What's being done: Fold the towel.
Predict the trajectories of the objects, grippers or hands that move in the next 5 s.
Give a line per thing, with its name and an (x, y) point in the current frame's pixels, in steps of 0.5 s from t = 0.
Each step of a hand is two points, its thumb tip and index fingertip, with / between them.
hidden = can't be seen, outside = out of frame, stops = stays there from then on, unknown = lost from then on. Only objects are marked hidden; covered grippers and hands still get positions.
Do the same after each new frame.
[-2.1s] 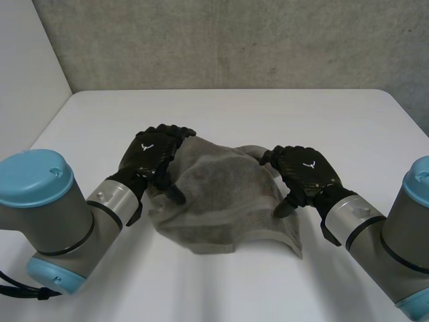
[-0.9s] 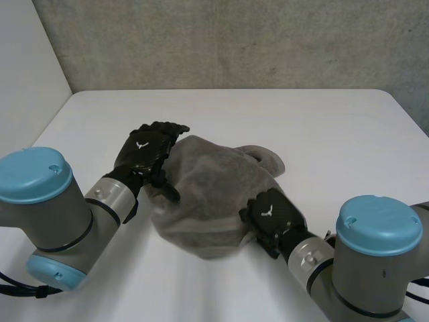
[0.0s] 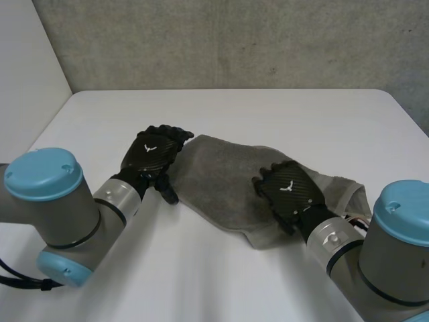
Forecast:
grey towel: (258, 191) (257, 191) (256, 191) (256, 191) (257, 189) (260, 186) (269, 182) (277, 186) (288, 186) (282, 184) (276, 183)
left hand: (175, 202)/(193, 135) (158, 187)/(175, 133) (148, 184)/(165, 143) (154, 178)/(164, 156) (159, 179)/(167, 163) (167, 178)/(176, 164) (186, 177)/(197, 164) (196, 200)/(207, 185) (194, 209)/(210, 190) (181, 187)/(196, 170) (168, 163)/(181, 149)
right hand: (289, 232)/(257, 190) (265, 238)/(240, 204) (257, 243)/(234, 213) (255, 244)/(236, 222) (255, 240)/(239, 220) (278, 228)/(263, 209) (350, 208)/(332, 189) (360, 214)/(345, 196) (381, 199)/(371, 180) (371, 184)/(359, 167) (361, 169)/(347, 154)

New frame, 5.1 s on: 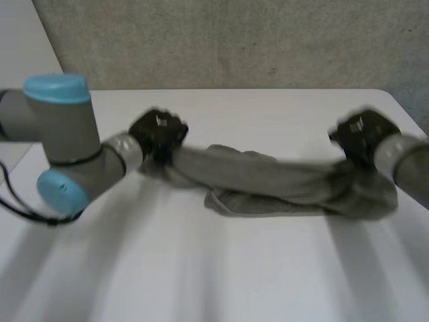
grey towel: (275, 182) (257, 107) (228, 146) (230, 155) (232, 162) (233, 167) (235, 172) stops
left hand: (166, 160)/(178, 146) (147, 99)/(155, 85) (137, 172)/(146, 156) (132, 187)/(142, 170) (125, 193)/(134, 175) (117, 186)/(126, 170) (113, 181)/(120, 168) (109, 179)/(116, 167) (105, 178)/(112, 166) (104, 177)/(111, 165) (114, 172)/(121, 161)
right hand: (359, 166)/(345, 152) (353, 76)/(338, 61) (318, 169)/(305, 154) (332, 188)/(320, 172) (340, 204)/(327, 190) (338, 220)/(325, 204) (341, 240)/(326, 214) (347, 241)/(328, 212) (353, 238)/(331, 207) (357, 236)/(332, 204) (349, 241)/(326, 208)

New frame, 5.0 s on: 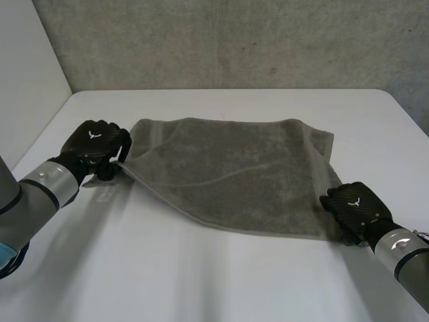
grey towel: (235, 174) (233, 172) (231, 170) (237, 173) (248, 186) (250, 194) (249, 191) (247, 188) (267, 189) (301, 192) (268, 191)
left hand: (114, 172)/(121, 161) (115, 175)/(123, 164) (117, 178)/(124, 168) (105, 179)/(111, 169) (94, 171)/(100, 160) (112, 162)/(121, 145) (123, 171)/(137, 137) (134, 179)/(152, 129) (141, 185)/(161, 126) (142, 188)/(161, 128) (141, 190)/(160, 129)
right hand: (349, 241)/(326, 208) (352, 232)/(332, 204) (354, 223)/(337, 199) (384, 219)/(367, 198) (414, 213)/(393, 194) (393, 207)/(368, 186) (384, 217)/(361, 186) (376, 228)/(354, 187) (371, 234)/(349, 188) outside (238, 184)/(219, 156)

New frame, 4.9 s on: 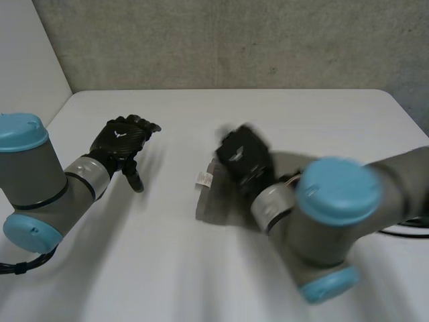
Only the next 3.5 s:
grey towel: (271, 190) (255, 196) (257, 197) (263, 197) (255, 200) (241, 203) stops
left hand: (140, 190)/(160, 129) (144, 191)/(163, 130) (195, 206)/(228, 140) (210, 218)/(227, 193) (202, 230)/(217, 203) (153, 175)/(166, 127) (217, 191)/(231, 144) (227, 218)/(231, 178)
right hand: (236, 182)/(220, 159) (244, 191)/(217, 146) (324, 246)/(298, 199) (340, 231)/(325, 204) (314, 198)/(298, 168) (205, 246)/(188, 225) (305, 211)/(277, 150) (274, 224)/(257, 170)

